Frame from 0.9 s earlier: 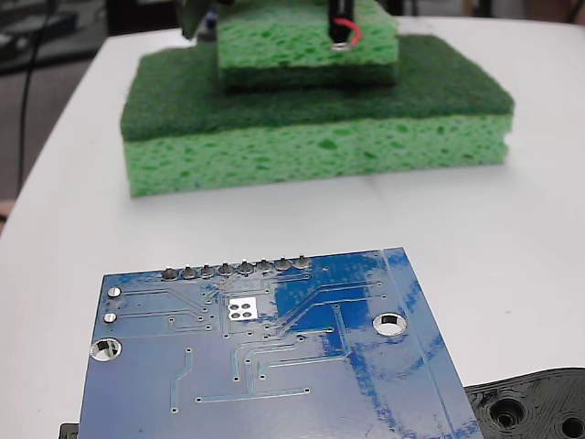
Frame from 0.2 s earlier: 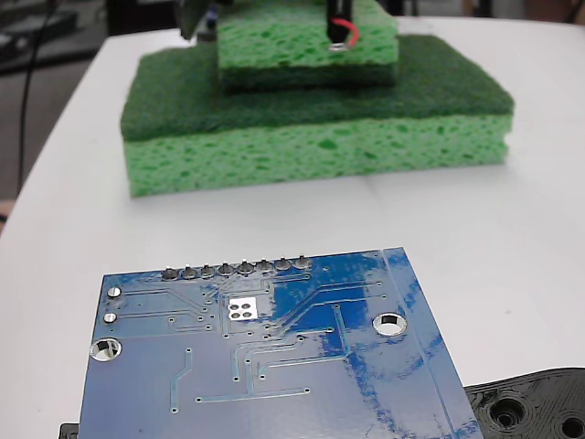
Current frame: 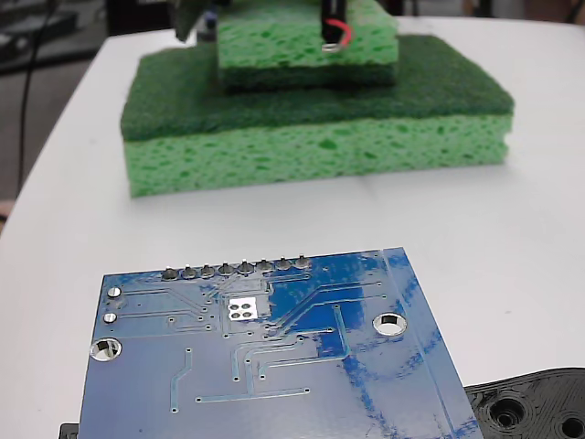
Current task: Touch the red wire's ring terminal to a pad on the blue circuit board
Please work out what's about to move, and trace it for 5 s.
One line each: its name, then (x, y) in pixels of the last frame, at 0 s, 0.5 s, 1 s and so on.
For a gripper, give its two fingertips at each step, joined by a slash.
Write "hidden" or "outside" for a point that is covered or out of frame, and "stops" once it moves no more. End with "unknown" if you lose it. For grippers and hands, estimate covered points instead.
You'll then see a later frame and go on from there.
red wire with ring terminal: (342, 35) hidden hidden (261, 16) (291, 143) (281, 185) (271, 228) (263, 251) (260, 256) (262, 257) hidden
robot gripper: (181, 40)/(331, 41) outside outside (5, 41)/(253, 13) (20, 130)/(266, 99) (22, 158)/(258, 130) (23, 187)/(251, 161) (24, 204)/(244, 181) (26, 211)/(242, 188) (27, 213)/(244, 189) outside

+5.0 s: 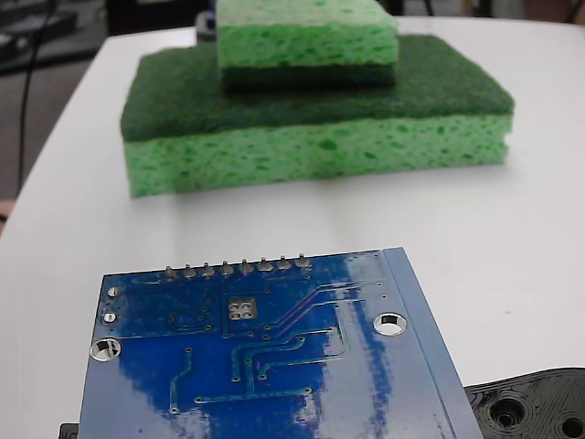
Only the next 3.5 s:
red wire with ring terminal: hidden hidden hidden (386, 16) (375, 26) (367, 33) stops
robot gripper: outside outside outside (207, 27)/(366, 27) (203, 36)/(357, 35) (199, 41)/(352, 40) stops

